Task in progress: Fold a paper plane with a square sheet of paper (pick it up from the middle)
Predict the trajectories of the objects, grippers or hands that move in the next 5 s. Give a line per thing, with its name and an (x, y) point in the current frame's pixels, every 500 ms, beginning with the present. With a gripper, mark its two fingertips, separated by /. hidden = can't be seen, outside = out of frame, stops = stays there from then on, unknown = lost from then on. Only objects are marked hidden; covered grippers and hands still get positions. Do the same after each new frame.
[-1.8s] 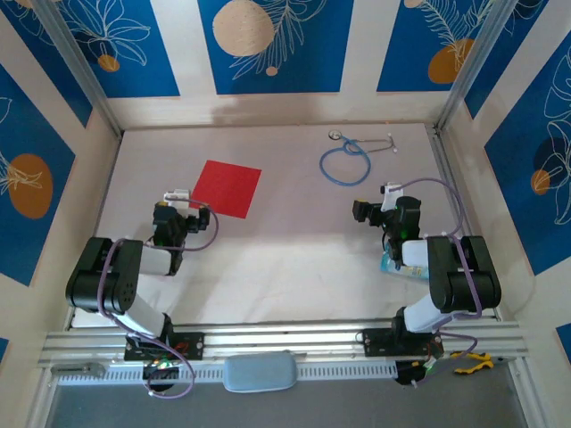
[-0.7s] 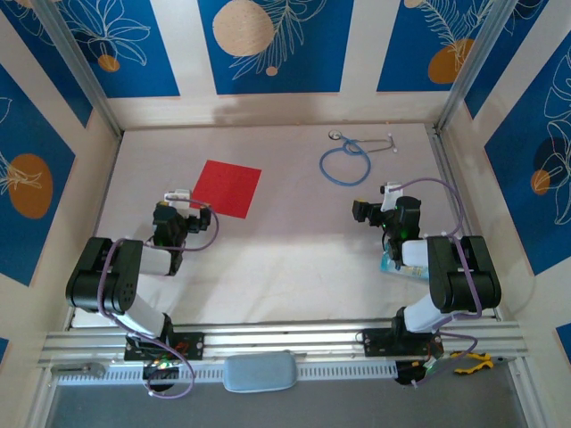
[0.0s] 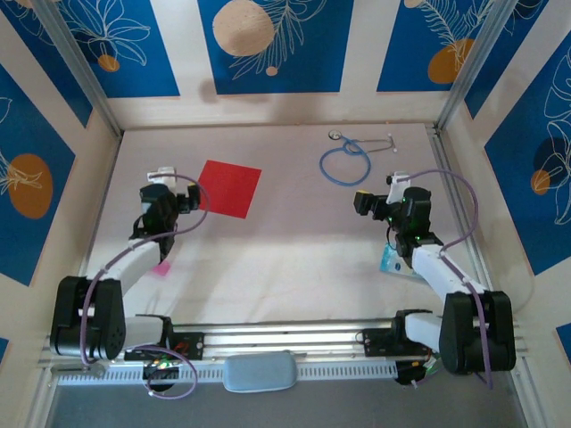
red square paper sheet: (226, 188) (226, 188) (226, 192) (226, 196) (237, 216) (248, 235) (250, 239) (254, 239) (262, 240) stops
robot's left gripper: (157, 188)/(189, 185) (194, 183)/(220, 177) (225, 185)/(251, 180) (227, 198)/(252, 192) (240, 224)/(267, 218) (248, 245)/(276, 238) (232, 227)/(261, 225) (236, 241)/(264, 239) (252, 243)/(281, 238) (249, 227)/(279, 227) (246, 235)/(277, 237)
robot's right gripper: (361, 193)/(391, 192) (349, 196)/(369, 207) (335, 192)/(353, 207) (336, 188)/(353, 204) (338, 195)/(356, 211) (346, 210)/(367, 225) (345, 210)/(363, 225) (328, 218)/(348, 230) (330, 219)/(351, 233) (327, 221)/(347, 233) (325, 224)/(346, 235)

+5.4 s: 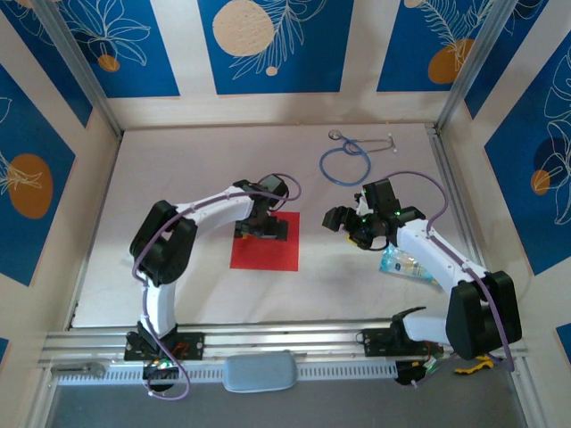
red square paper sheet: (266, 241) (266, 241) (266, 241) (266, 241) (266, 241) (266, 241) (266, 241) (267, 240) (268, 240) (274, 238) (290, 234)
robot's left gripper: (248, 237)/(278, 239) (250, 242)/(279, 245) (250, 242)/(279, 245) (250, 242)/(279, 245) (250, 240)/(280, 243) (254, 236)/(283, 239) (255, 239)/(283, 241) (255, 238)/(282, 240) (261, 239)/(277, 240) (271, 239)/(280, 239) (290, 231)/(297, 230)

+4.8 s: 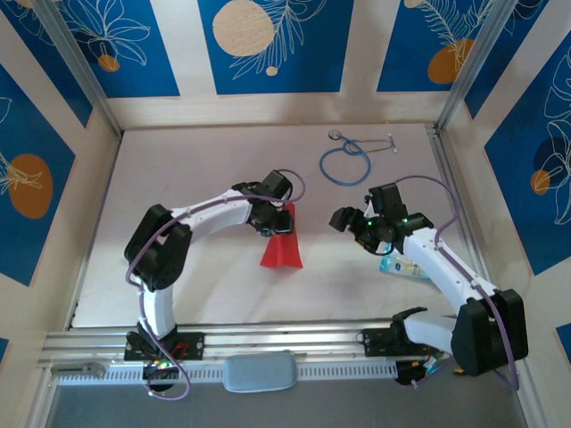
red square paper sheet: (282, 236) (302, 230) (300, 234) (291, 241) (289, 240) stops
robot's left gripper: (281, 233)/(289, 233) (296, 230)/(301, 226) (293, 233)/(299, 229) (283, 242)/(290, 238) (279, 239)/(288, 237) (276, 239)/(290, 235) (275, 238)/(290, 236) (267, 236)/(283, 233) (267, 238)/(284, 237) stops
robot's right gripper: (334, 224)/(355, 238) (335, 216)/(353, 233) (322, 223)/(341, 240) (315, 218)/(334, 232) (315, 221)/(331, 233) (316, 223)/(332, 236) (311, 229)/(322, 238) (307, 232)/(316, 240) (305, 236)/(310, 241) (293, 237)/(294, 238) (294, 242)/(295, 243)

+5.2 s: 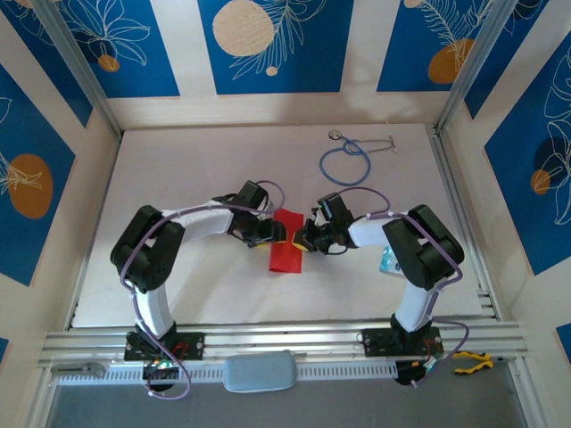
robot's left gripper: (267, 243)/(283, 240) (269, 243)/(279, 240) (269, 243)/(280, 240) (269, 244)/(282, 242) (270, 244)/(283, 242) (270, 244)/(283, 243) (269, 244)/(283, 243) (270, 244)/(283, 243) (269, 244)/(283, 243) (270, 244)/(284, 242) (273, 230)/(280, 228)
robot's right gripper: (294, 242)/(295, 243) (294, 236)/(296, 238) (317, 233)/(320, 235) (319, 233)/(322, 235) (318, 234)/(321, 236) (317, 235)/(320, 238) (313, 238)/(315, 239) (302, 236)/(302, 236) (295, 237)/(295, 237) (296, 240)/(296, 240) (300, 235)/(300, 235)

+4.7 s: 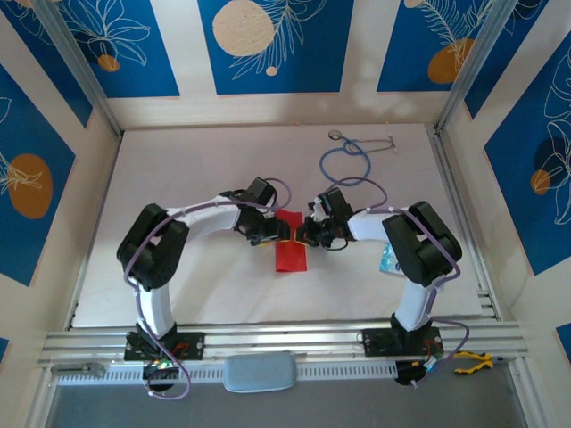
robot's left gripper: (270, 243)/(286, 240) (284, 227)/(284, 227) (287, 233)/(287, 233) (282, 241)/(282, 241) (285, 241)/(286, 241) (282, 249)/(283, 249) (286, 243)/(286, 243) (284, 252)/(284, 252) (287, 253)/(288, 253) (284, 261)/(284, 261) (287, 254)/(287, 254)

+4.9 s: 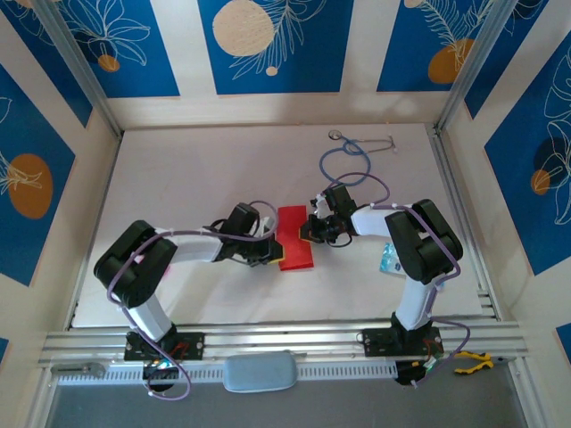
robot's left gripper: (284, 258)/(285, 258) (286, 265)/(286, 265) (282, 276)/(282, 276) (282, 233)/(283, 233) (285, 231)/(285, 231) (283, 235)/(284, 234) (282, 228)/(283, 228) (283, 225)/(283, 224) (282, 222)/(283, 222) (279, 219)/(279, 218) (277, 215)/(278, 215)

